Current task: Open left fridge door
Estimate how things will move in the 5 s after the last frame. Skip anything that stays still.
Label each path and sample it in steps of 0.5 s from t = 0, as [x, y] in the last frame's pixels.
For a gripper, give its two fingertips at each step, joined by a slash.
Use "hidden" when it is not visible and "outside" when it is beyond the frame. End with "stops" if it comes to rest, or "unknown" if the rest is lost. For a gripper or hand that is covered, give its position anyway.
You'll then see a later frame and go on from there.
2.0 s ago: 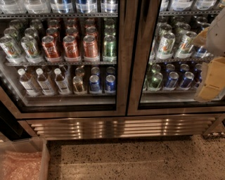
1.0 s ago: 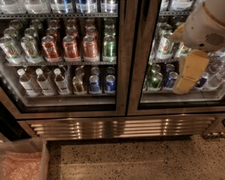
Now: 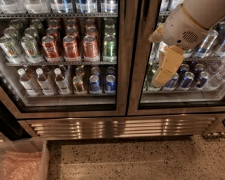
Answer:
robot gripper with yellow fingers: [149, 39]/[155, 85] [145, 25]/[146, 70] [141, 11]/[136, 55] [135, 12]/[127, 55] [134, 12]/[125, 56] [133, 12]/[123, 55] [133, 12]/[122, 52] [132, 16]/[121, 42] [131, 19]/[123, 33] stops

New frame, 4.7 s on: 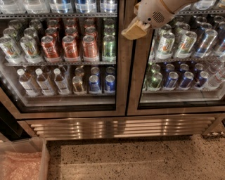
robot gripper with yellow fingers: [131, 19]/[123, 33] [131, 18]/[124, 32] [132, 16]/[125, 31] [132, 15]/[126, 30] [132, 15]/[126, 30] [133, 14]/[126, 28] [134, 13]/[127, 27] [134, 12]/[127, 27] [134, 13]/[127, 26] [133, 13]/[126, 26] [134, 21]/[130, 44]

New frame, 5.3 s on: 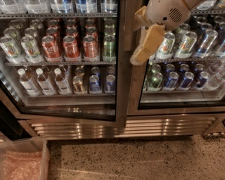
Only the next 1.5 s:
robot gripper with yellow fingers: [134, 29]/[134, 62] [135, 28]/[139, 67] [141, 32]/[148, 76] [146, 34]/[153, 82]

